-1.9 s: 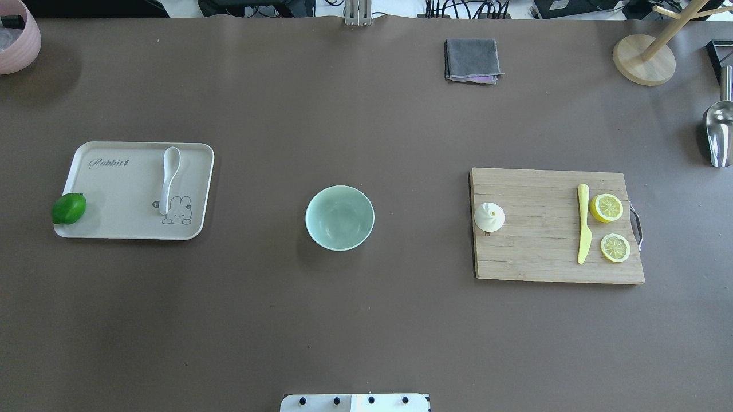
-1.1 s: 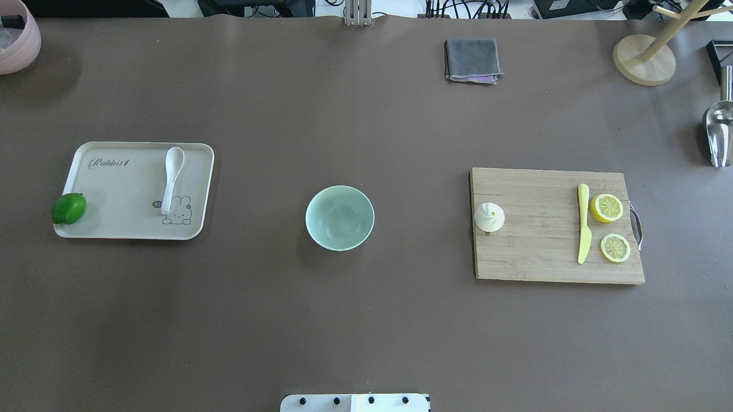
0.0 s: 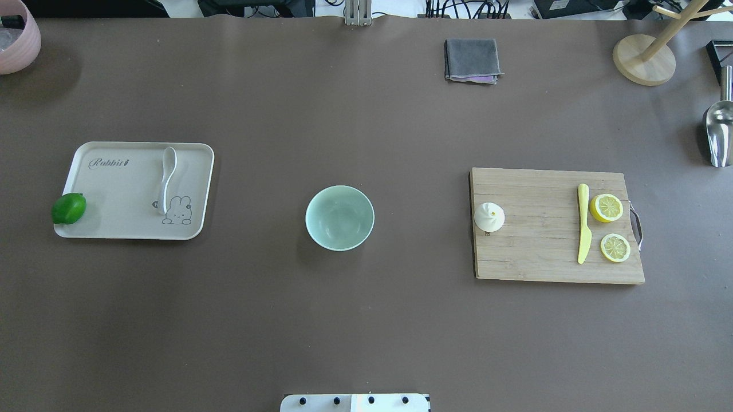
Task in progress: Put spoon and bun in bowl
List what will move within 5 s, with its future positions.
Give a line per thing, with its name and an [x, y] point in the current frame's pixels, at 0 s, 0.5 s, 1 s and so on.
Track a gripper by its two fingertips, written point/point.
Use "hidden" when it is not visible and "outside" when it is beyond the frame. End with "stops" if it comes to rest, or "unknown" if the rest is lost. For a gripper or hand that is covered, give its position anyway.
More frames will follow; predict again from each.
white ceramic spoon: [167, 176] [167, 176] [169, 176] [170, 176] [170, 176] [170, 176] [170, 176] [169, 176] [169, 176] [167, 175] [159, 162]
robot's left gripper: outside outside outside outside outside/[35, 126] [58, 137]/[104, 140] [123, 163]/[167, 168] [143, 170]/[183, 176] [145, 175]/[183, 180] [149, 185]/[184, 190] [163, 189]/[172, 191]
robot's right gripper: outside outside outside outside outside outside [718, 128]/outside [662, 134]/[705, 136] [629, 138]/[672, 141] [617, 139]/[660, 141] [614, 139]/[656, 141]

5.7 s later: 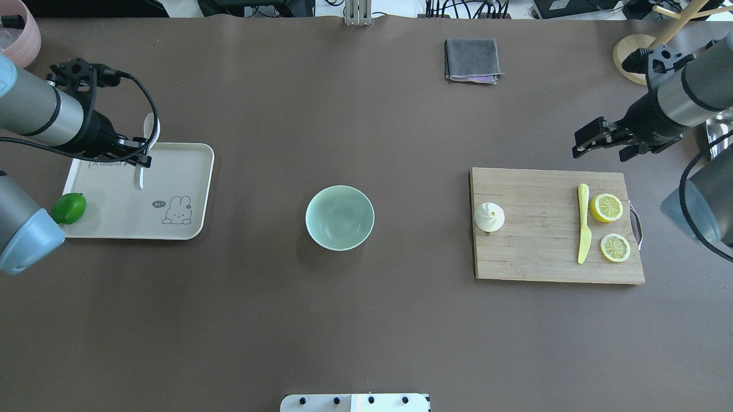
white ceramic spoon: [148, 145] [184, 126] [225, 143] [266, 165] [302, 183] [326, 190] [336, 194] [335, 199] [337, 225] [337, 232] [337, 232]
white steamed bun: [489, 216] [489, 216] [489, 216] [489, 216] [489, 216] [487, 211] [484, 196] [477, 185] [468, 177] [467, 176] [461, 176]
robot's left gripper: [143, 162]/[151, 163] [177, 141]/[184, 141] [252, 174]/[260, 174] [272, 190]/[280, 191] [299, 199]/[307, 200] [326, 206]/[334, 206] [334, 211]/[342, 211] [331, 216]/[339, 216] [333, 239]/[341, 239] [334, 247]/[342, 247] [321, 234]/[346, 235]
robot's right gripper: [574, 154]/[618, 157] [509, 193]/[553, 195] [483, 219]/[526, 219] [472, 210]/[512, 210] [476, 209]/[503, 209] [487, 206]/[492, 206] [485, 186]/[490, 187] [479, 177]/[483, 177] [470, 168]/[474, 169] stops

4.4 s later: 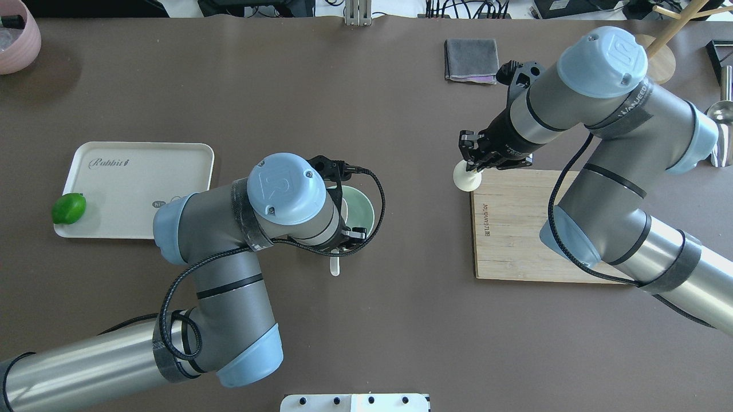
white steamed bun: [467, 176] [463, 176] [447, 180] [415, 191] [383, 202] [352, 213] stops
robot's left gripper: [334, 247]/[342, 247] [325, 238]/[345, 239] [289, 192]/[335, 194] [209, 126]/[254, 136] [135, 84]/[182, 98] [125, 84]/[173, 97] [118, 94]/[164, 109] [54, 69]/[103, 83] outside outside outside
robot's right gripper: [469, 167]/[473, 168] [467, 167]/[470, 168] [450, 172]/[453, 173] [405, 186]/[409, 187] [359, 191]/[363, 191] [343, 193]/[356, 195] [381, 178]/[424, 180] [532, 166]/[576, 158] [703, 134]/outside outside outside

